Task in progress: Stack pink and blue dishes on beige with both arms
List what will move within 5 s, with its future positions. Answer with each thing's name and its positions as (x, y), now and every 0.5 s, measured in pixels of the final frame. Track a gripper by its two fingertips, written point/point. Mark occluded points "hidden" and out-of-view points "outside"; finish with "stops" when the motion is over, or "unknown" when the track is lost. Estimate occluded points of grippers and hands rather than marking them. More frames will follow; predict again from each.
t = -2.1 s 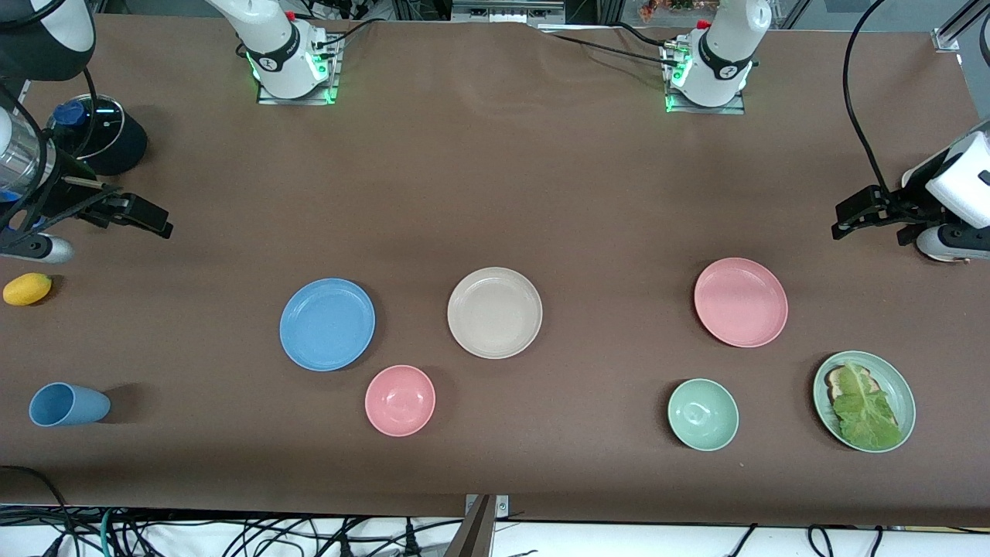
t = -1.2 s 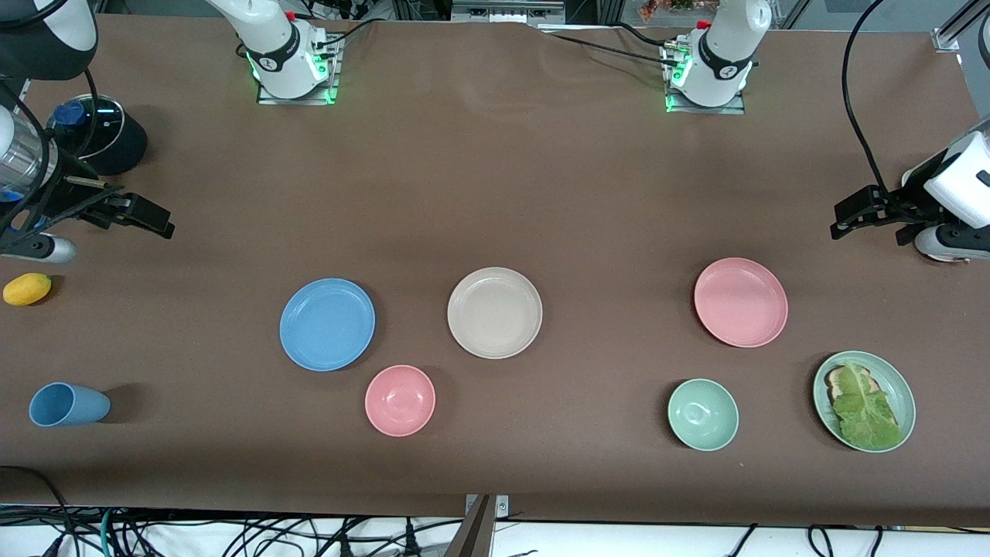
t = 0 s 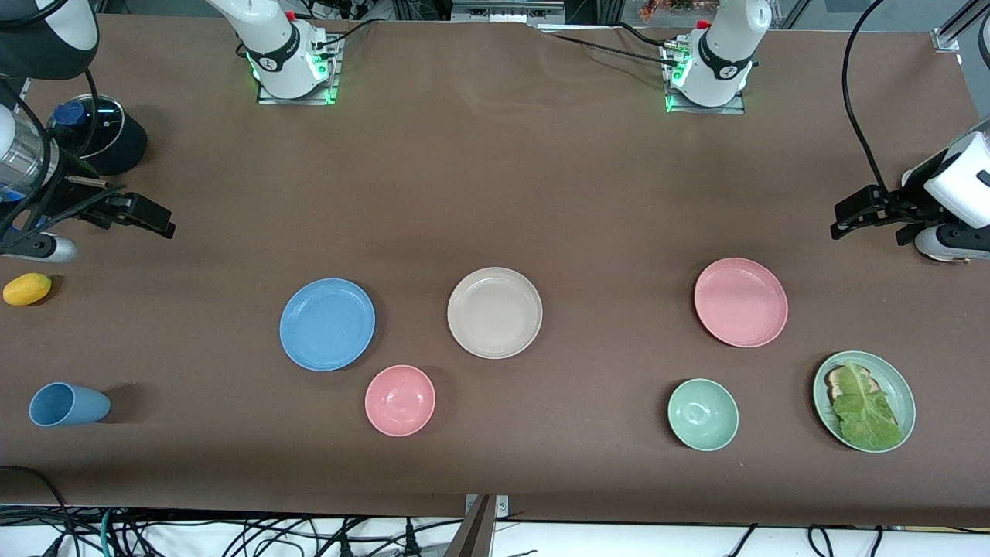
robot's left gripper: (835, 233)/(895, 239) (835, 233)/(895, 239) (835, 233)/(895, 239) (835, 233)/(895, 239) (834, 233)/(894, 239) (817, 247)/(874, 252) (788, 286)/(838, 290) (798, 291)/(844, 298) (772, 288)/(813, 294) (767, 292)/(797, 296) (775, 299)/(781, 300)
robot's right gripper: (114, 224)/(170, 232) (114, 224)/(170, 232) (114, 224)/(170, 232) (114, 224)/(170, 232) (115, 237)/(172, 244) (117, 238)/(175, 243) (125, 248)/(181, 253) (166, 278)/(220, 281) (231, 302)/(278, 302) (260, 314)/(302, 313) (270, 326)/(310, 325)

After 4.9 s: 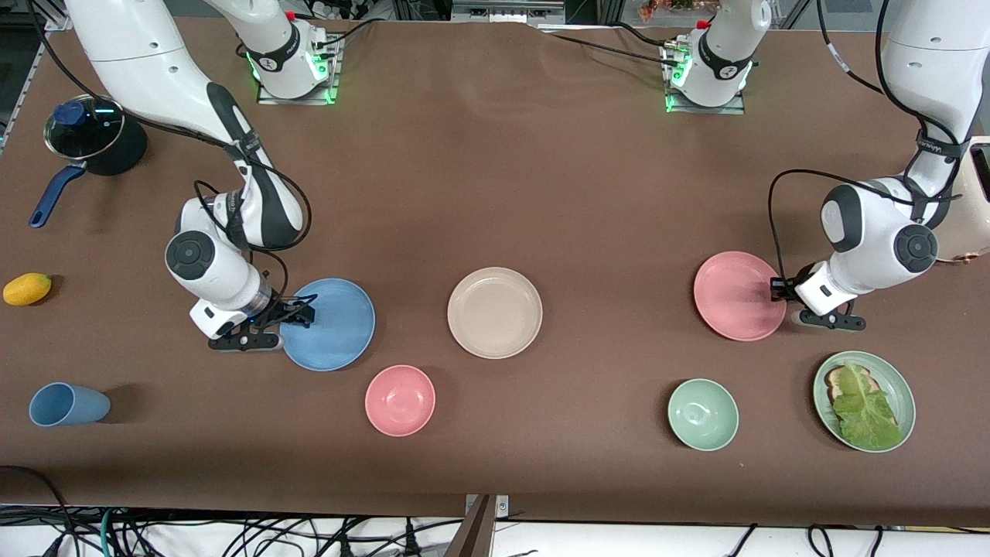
pink plate: (739, 296) (720, 292) (667, 292) (540, 298) (498, 306) (492, 310) stops
blue plate: (326, 323) (326, 323) (326, 323) (326, 323) (325, 323) (326, 320) (332, 317) (371, 314) (457, 316) (488, 319) (492, 317)
robot's left gripper: (774, 297)/(781, 298) (765, 296)/(768, 297) (715, 291)/(718, 291) (589, 289)/(592, 289) (538, 298)/(541, 298) (526, 300)/(540, 300) (537, 320)/(577, 316) (626, 339)/(668, 333) (713, 343)/(754, 341) (787, 317)/(834, 318) (803, 244)/(858, 247)
robot's right gripper: (266, 325)/(306, 323) (273, 327)/(310, 325) (273, 324)/(304, 322) (277, 319)/(303, 317) (273, 321)/(288, 320) (282, 322)/(284, 322) (283, 320)/(285, 320) (304, 314)/(306, 314) (410, 305)/(412, 305) (443, 305)/(445, 306) (445, 305)/(449, 306)

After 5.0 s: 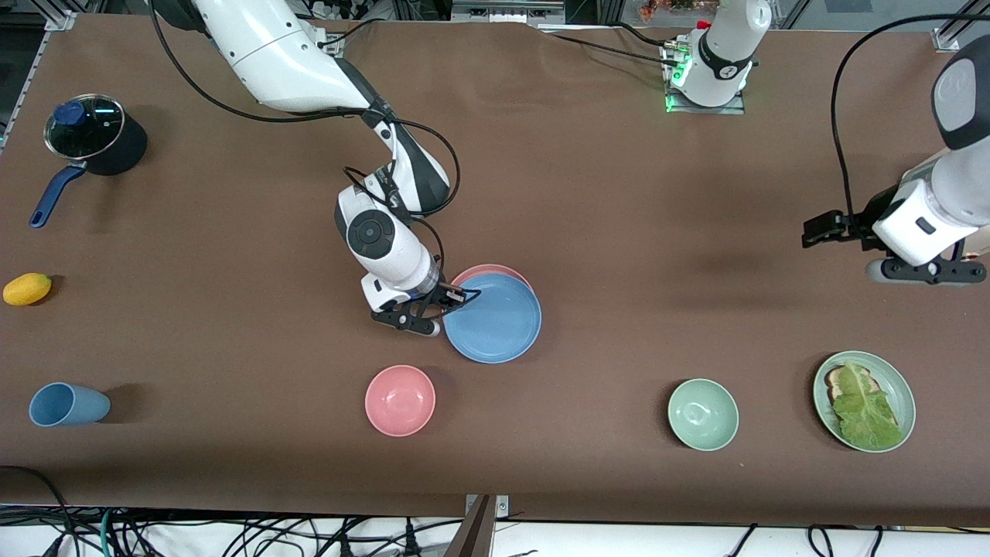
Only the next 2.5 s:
robot's right gripper: (445, 305)/(449, 306) (406, 306)/(434, 315) (313, 312)/(357, 324) (220, 268)/(271, 277) (141, 216)/(194, 221) (137, 211)/(193, 216)

